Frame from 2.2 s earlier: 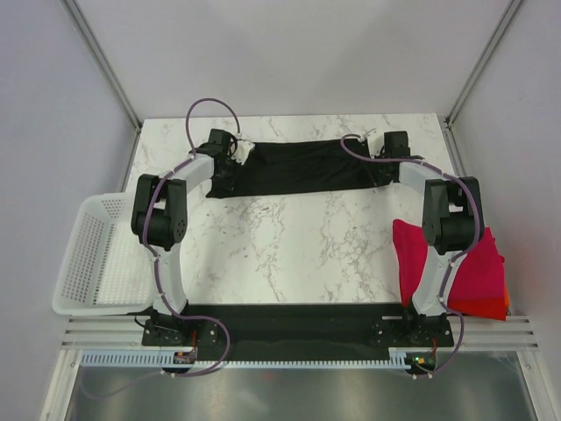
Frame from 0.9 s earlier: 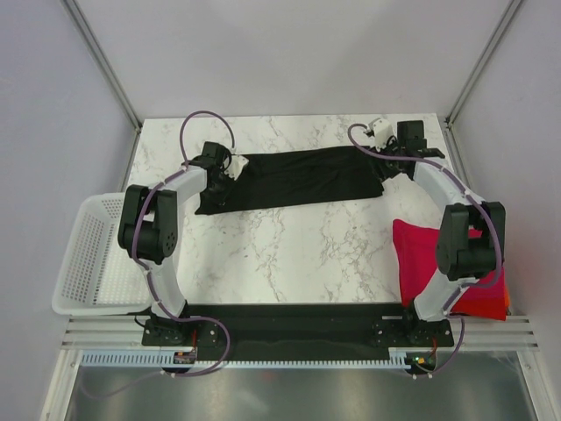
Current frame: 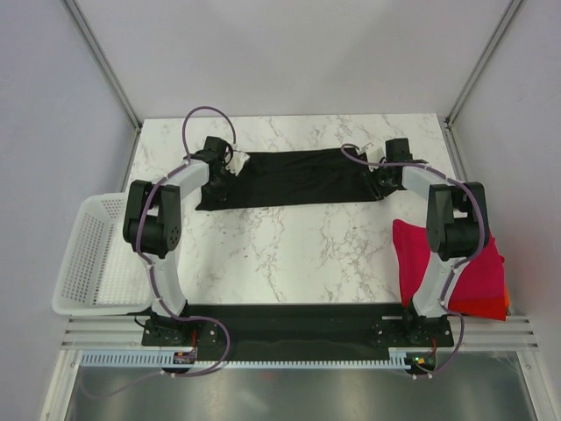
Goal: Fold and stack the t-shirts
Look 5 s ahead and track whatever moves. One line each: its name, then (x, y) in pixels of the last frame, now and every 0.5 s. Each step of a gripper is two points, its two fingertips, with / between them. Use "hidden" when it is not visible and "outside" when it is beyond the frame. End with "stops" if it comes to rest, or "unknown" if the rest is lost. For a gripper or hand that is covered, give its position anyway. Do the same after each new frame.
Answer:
black t-shirt: (289, 179) (293, 200) stops
robot's left gripper: (222, 197)/(224, 198) (217, 217)/(218, 217) (217, 155)/(220, 158) (221, 164)/(226, 166) (229, 163)/(234, 166) (234, 165)/(234, 165) (226, 155)/(232, 157) (230, 170)/(236, 171) (234, 169)/(235, 169) (231, 168)/(231, 168) (220, 163)/(222, 163)
robot's right gripper: (373, 197)/(381, 192) (382, 232)/(390, 226) (373, 173)/(384, 165) (358, 173)/(368, 165) (351, 188)/(360, 181) (349, 192)/(357, 184) (350, 193)/(359, 185) (350, 193)/(359, 185) (350, 196)/(358, 187) (351, 200)/(359, 192) (351, 200)/(360, 192)

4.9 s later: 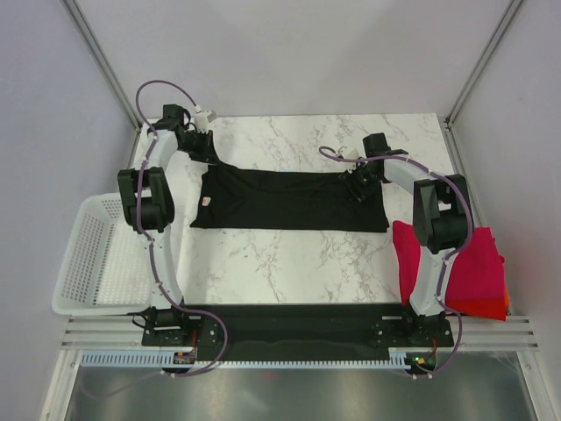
black t-shirt: (291, 199) (291, 199) (291, 199) (291, 199) (295, 196) (292, 193) (291, 193) (297, 194) (304, 203) (296, 216) (295, 217)
robot's left gripper: (220, 163)/(220, 163) (220, 161)/(223, 161) (224, 214)/(226, 216) (222, 217)/(224, 219) (225, 194)/(226, 195) (224, 160)/(227, 162) (241, 177)/(243, 178) (250, 186)/(253, 187) (257, 176)/(259, 177) (259, 173)/(262, 174) (268, 242)/(270, 242)
robot's right gripper: (352, 201)/(360, 193) (349, 195)/(358, 187) (346, 188)/(354, 180) (348, 201)/(357, 193) (350, 211)/(358, 202) (334, 197)/(340, 186) (324, 185)/(329, 176) (327, 187)/(333, 178) (329, 209)/(336, 199) (321, 191)/(329, 177) (315, 165)/(322, 157)

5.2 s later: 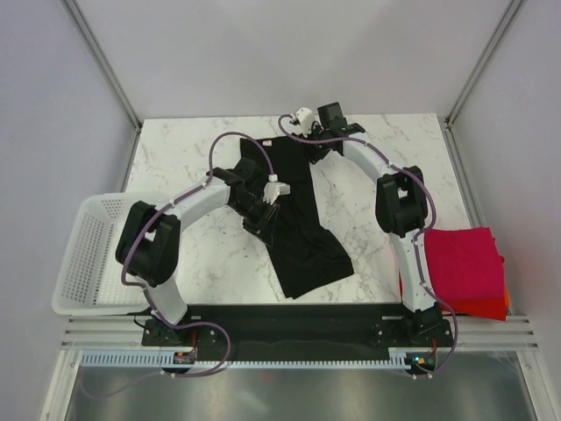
black t-shirt: (295, 217) (295, 217) (296, 207) (295, 195) stops
robot's left gripper: (272, 244)/(274, 245) (278, 256)/(279, 257) (276, 254)/(278, 255) (260, 210)/(262, 210) (258, 226)/(260, 227) (259, 245)/(260, 245) (267, 255)/(269, 256) (270, 249)/(273, 251) (255, 229)/(261, 228) (250, 249)/(258, 244) (255, 256)/(260, 252)
robot's right gripper: (304, 160)/(310, 153) (296, 162)/(302, 156) (307, 151)/(314, 145) (322, 142)/(332, 135) (325, 129)/(337, 121) (305, 151)/(314, 145) (303, 157)/(312, 151) (302, 152)/(312, 145) (318, 173)/(329, 171) (320, 244)/(331, 248) (314, 253)/(323, 257)

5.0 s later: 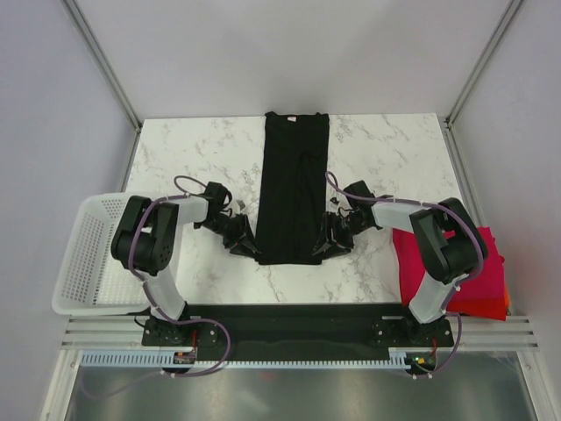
black t-shirt: (294, 190) (295, 187) (296, 177) (296, 166) (296, 162) (296, 162) (296, 162) (296, 162) (298, 167) (301, 178) (302, 187)
robot's left gripper: (256, 256)/(261, 252) (261, 252)/(261, 252) (268, 207)/(268, 207) (272, 182)/(272, 182) (264, 164)/(273, 162) (251, 195)/(262, 190) (259, 214)/(268, 205) (267, 208)/(272, 202) (268, 207)/(268, 207) (270, 209)/(270, 209) (268, 213)/(268, 213)
robot's right gripper: (313, 253)/(323, 258) (321, 260)/(321, 260) (323, 227)/(323, 227) (320, 187)/(320, 187) (314, 165)/(322, 167) (335, 187)/(343, 190) (328, 208)/(334, 215) (325, 202)/(329, 208) (326, 210)/(326, 210) (333, 221)/(333, 221) (336, 224)/(336, 224)

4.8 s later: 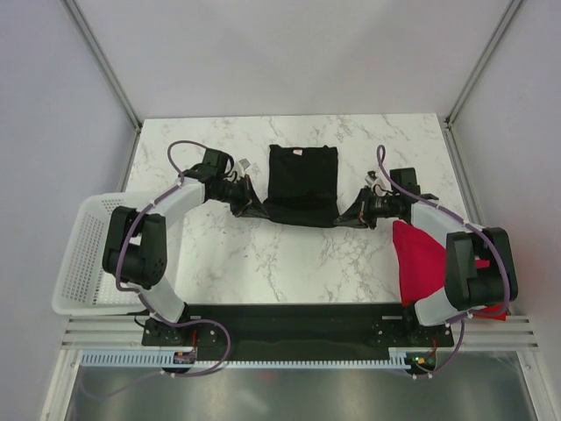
black t-shirt: (302, 186) (302, 189) (301, 177) (300, 166) (300, 166) (300, 166) (300, 166) (301, 169) (314, 184) (333, 209) (362, 239)
robot's left gripper: (268, 215)/(268, 215) (268, 213)/(268, 213) (273, 158)/(273, 158) (269, 145)/(285, 142) (257, 140)/(273, 141) (270, 157)/(271, 157) (285, 178)/(285, 178) (291, 188)/(291, 188) (297, 197)/(297, 197) (252, 155)/(253, 155) (250, 166)/(251, 166)
robot's right gripper: (335, 223)/(335, 223) (336, 224)/(336, 224) (332, 164)/(332, 164) (326, 148)/(332, 153) (331, 142)/(339, 146) (331, 160)/(341, 166) (324, 163)/(334, 171) (316, 163)/(325, 171) (318, 174)/(318, 174) (336, 201)/(336, 201) (373, 223)/(373, 223)

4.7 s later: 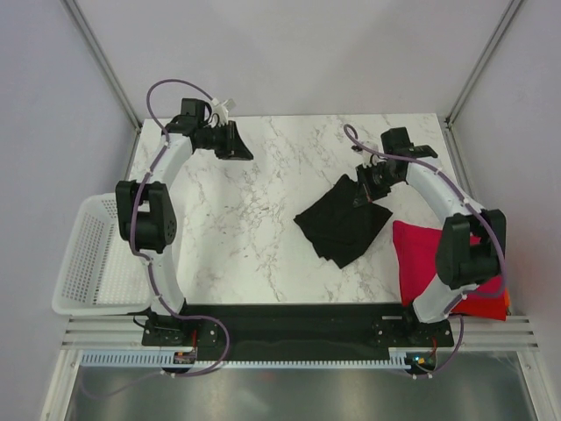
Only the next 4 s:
black t-shirt: (343, 221) (376, 241) (405, 245) (430, 249) (435, 254) (440, 259) stops
robot's left gripper: (251, 158)/(252, 157) (249, 167)/(250, 167) (249, 168)/(250, 167) (248, 167)/(250, 167) (250, 167)/(251, 167) (250, 172)/(252, 172) (249, 175)/(251, 175) (225, 153)/(245, 156) (227, 152)/(251, 157)
robot's right gripper: (356, 204)/(356, 204) (390, 233)/(390, 233) (412, 236)/(412, 236) (444, 232)/(444, 232) (463, 242)/(463, 242) (474, 254)/(474, 254) (477, 243)/(512, 249) (439, 206)/(472, 205) (359, 159)/(388, 151)

